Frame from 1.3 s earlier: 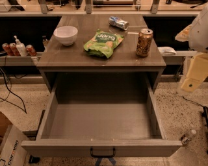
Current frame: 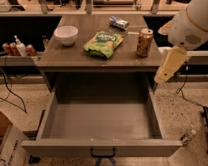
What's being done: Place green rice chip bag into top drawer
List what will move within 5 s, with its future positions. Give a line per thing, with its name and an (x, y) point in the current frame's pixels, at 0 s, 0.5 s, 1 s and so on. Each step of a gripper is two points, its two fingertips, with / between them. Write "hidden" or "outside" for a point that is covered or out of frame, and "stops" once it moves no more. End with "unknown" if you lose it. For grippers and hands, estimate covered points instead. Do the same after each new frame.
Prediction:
robot gripper with yellow fingers: (158, 81)/(159, 32) (153, 78)/(154, 31) (144, 75)/(146, 31) (131, 71)/(135, 32) (119, 67)/(125, 32) (114, 64)/(121, 32) (108, 62)/(116, 32) (103, 59)/(112, 31) (100, 57)/(108, 32) (98, 56)/(106, 33) (98, 54)/(104, 38)

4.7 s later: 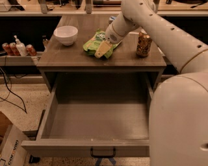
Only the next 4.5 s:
green rice chip bag: (102, 44) (102, 43) (103, 43) (106, 45) (106, 57) (106, 74) (106, 90) (102, 102) (99, 112) (99, 117)
robot gripper with yellow fingers: (97, 56)/(105, 34) (98, 54)/(103, 40) (102, 50)/(104, 43) (105, 49)/(106, 42) (109, 60)/(108, 51) (113, 76)/(110, 66) (117, 92)/(111, 81) (109, 104)/(105, 94) (102, 112)/(100, 104) (100, 117)/(99, 109)

